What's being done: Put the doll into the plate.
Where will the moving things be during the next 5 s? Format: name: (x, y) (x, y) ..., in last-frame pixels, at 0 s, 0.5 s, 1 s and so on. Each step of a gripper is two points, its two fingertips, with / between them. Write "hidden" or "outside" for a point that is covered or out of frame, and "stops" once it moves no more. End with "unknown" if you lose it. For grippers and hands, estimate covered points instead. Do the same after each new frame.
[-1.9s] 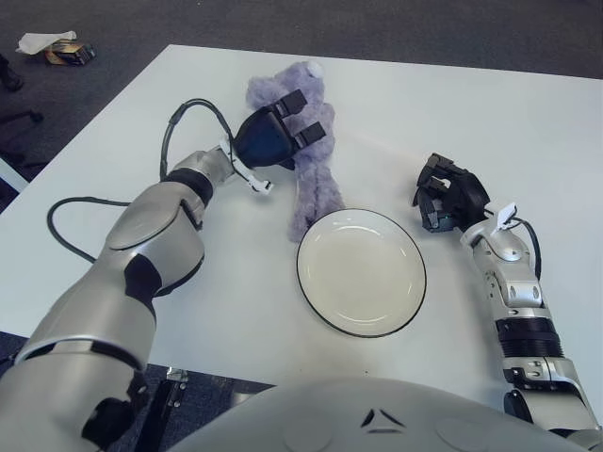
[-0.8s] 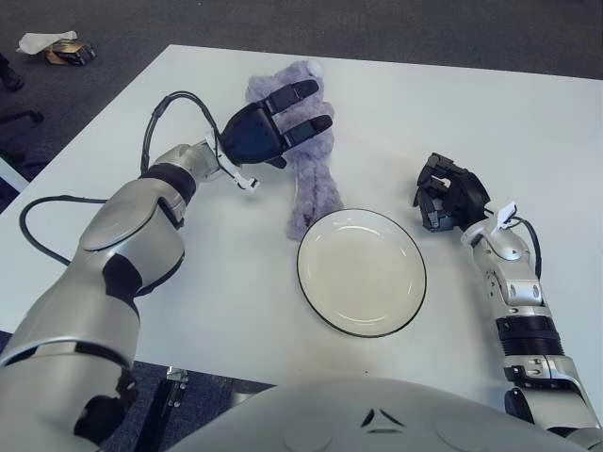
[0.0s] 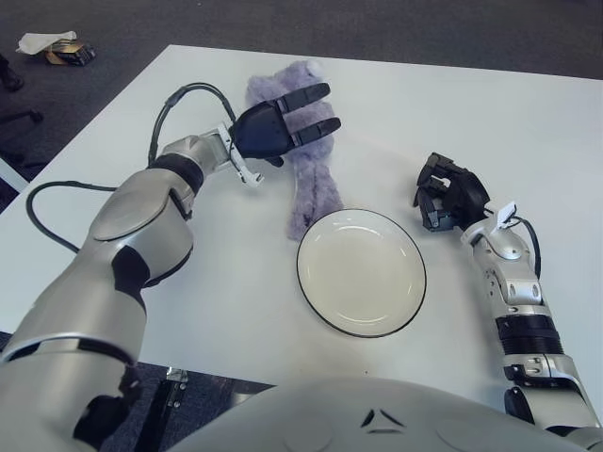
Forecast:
purple plush rabbit doll: (303, 141) (303, 141) (304, 138) (305, 137) (305, 137) (303, 138) (298, 140) (296, 140) (294, 138) (294, 131) (303, 104)
left gripper: (283, 165)/(340, 122) (278, 160)/(341, 125) (278, 158)/(342, 124) (278, 158)/(340, 127) (283, 159)/(338, 131) (291, 160)/(336, 136) (293, 157)/(333, 139) (293, 152)/(328, 133) (292, 145)/(321, 120) (292, 135)/(313, 104) (299, 111)/(301, 76)

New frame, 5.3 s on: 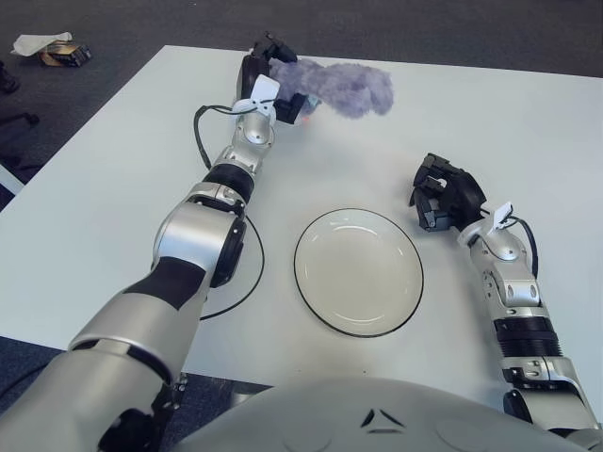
purple plush rabbit doll: (309, 88) (303, 62) (303, 60) (301, 62) (304, 66) (306, 71) (300, 76) (286, 85) (284, 92) (285, 98) (293, 92)
left gripper: (303, 97)/(293, 59) (292, 70)/(280, 45) (286, 56)/(270, 43) (280, 43)/(258, 43) (274, 48)/(268, 54) (269, 52)/(279, 66) (261, 64)/(280, 76) (250, 81)/(278, 88) (249, 92)/(279, 96) (251, 100)/(281, 104) (258, 87)/(286, 96)
right gripper: (416, 191)/(410, 204) (417, 190)/(411, 203) (418, 189)/(411, 203) (418, 188)/(412, 202) (420, 181)/(418, 184) (422, 175)/(424, 166) (420, 159)/(427, 148) (422, 145)/(432, 133) (419, 142)/(432, 126) (413, 142)/(429, 121) (409, 144)/(426, 121)

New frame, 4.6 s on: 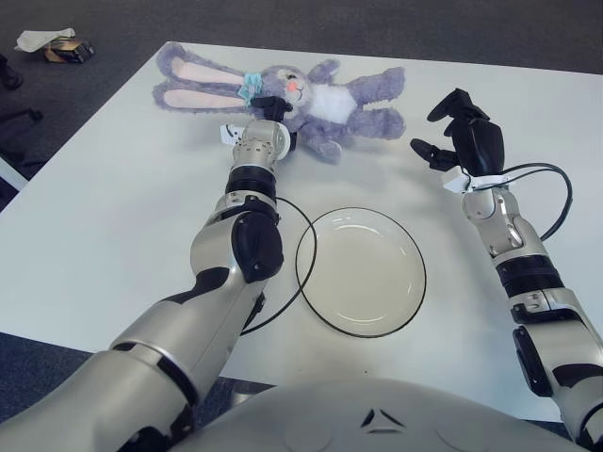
purple plush rabbit doll: (285, 99) (295, 90) (320, 109) (347, 120) (341, 123) (340, 123) (338, 123) (337, 122) (334, 123) (332, 123) (329, 122)
left gripper: (252, 102)/(282, 105) (259, 83)/(287, 93) (286, 95)/(312, 130) (324, 114)/(352, 169) (323, 119)/(356, 174) (320, 118)/(351, 169) (318, 117)/(346, 164) (315, 116)/(342, 160) (313, 115)/(340, 159) (311, 115)/(338, 158) (308, 114)/(336, 157)
right gripper: (412, 142)/(429, 120) (408, 144)/(426, 121) (410, 142)/(428, 121) (412, 131)/(432, 109) (402, 121)/(424, 98) (404, 133)/(419, 98) (405, 144)/(415, 98) (405, 155)/(409, 100) (400, 165)/(401, 113) (396, 176)/(394, 125) (386, 170)/(384, 118)

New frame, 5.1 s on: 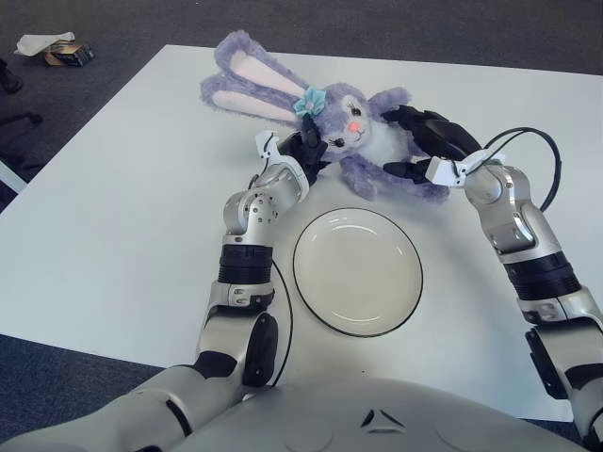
purple plush rabbit doll: (329, 121) (331, 123) (333, 124) (332, 124) (330, 125) (328, 124) (327, 124) (323, 122) (319, 120) (321, 117) (336, 112)
left gripper: (307, 114)/(335, 157) (310, 115)/(337, 158) (311, 115)/(337, 158) (310, 115)/(337, 158) (308, 114)/(335, 157) (305, 112)/(333, 156) (305, 112)/(333, 156) (300, 112)/(330, 156) (295, 113)/(326, 155) (289, 115)/(323, 154) (277, 116)/(318, 150)
right gripper: (383, 168)/(382, 116) (386, 151)/(387, 93) (388, 141)/(391, 79) (388, 143)/(388, 80) (380, 156)/(379, 98) (374, 160)/(374, 108) (370, 155)/(372, 105) (363, 150)/(367, 102) (357, 148)/(363, 101) (356, 147)/(364, 101) (365, 146)/(374, 102)

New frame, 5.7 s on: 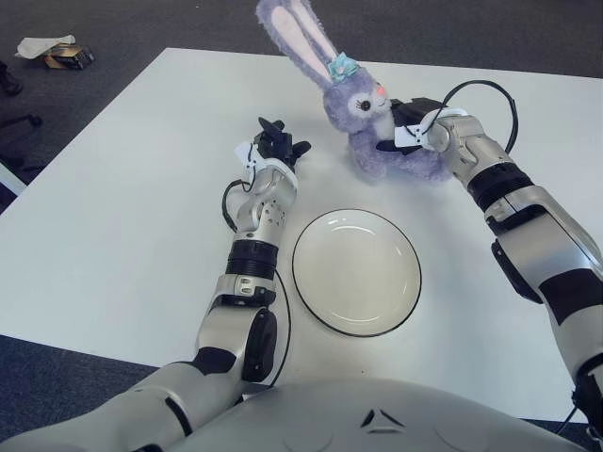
purple plush rabbit doll: (357, 104) (371, 104) (385, 106) (394, 112) (402, 118) (407, 124) (413, 129) (415, 143) (438, 111) (447, 105) (451, 102)
left gripper: (260, 118)/(310, 145) (259, 117)/(309, 144) (257, 116)/(307, 144) (257, 114)/(297, 144) (259, 116)/(283, 139) (260, 123)/(271, 132) (262, 130)/(259, 124) (277, 136)/(272, 129) (289, 143)/(284, 133) (295, 147)/(289, 134) (301, 149)/(293, 134)
right gripper: (377, 146)/(388, 104) (384, 146)/(397, 108) (391, 148)/(406, 115) (398, 153)/(413, 121) (405, 157)/(417, 122) (411, 159)/(421, 121) (418, 162)/(424, 120) (426, 158)/(429, 114) (436, 157)/(438, 111) (443, 156)/(445, 108) (448, 154)/(449, 106)

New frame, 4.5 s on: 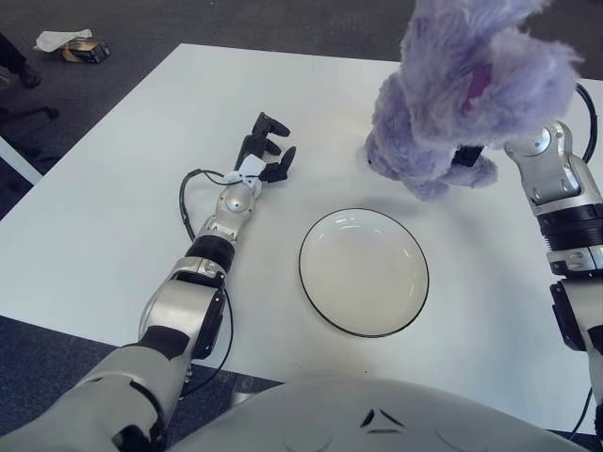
purple plush rabbit doll: (447, 105) (451, 102) (450, 104) (450, 119) (451, 135) (454, 146) (455, 151) (445, 156) (424, 157) (380, 170) (318, 209)
left gripper: (295, 147)/(289, 134) (301, 149)/(293, 134) (312, 155)/(303, 137) (314, 157)/(307, 139) (317, 158)/(310, 139) (321, 158)/(313, 139) (323, 159)/(314, 140) stops
right gripper: (443, 156)/(445, 108) (448, 154)/(449, 106) (456, 161)/(452, 115) (454, 173)/(448, 127) (451, 186)/(443, 139) (450, 198)/(442, 150) (451, 203)/(444, 156) (447, 206)/(439, 159) (442, 205)/(432, 157) (422, 199)/(407, 155) (416, 189)/(385, 155)

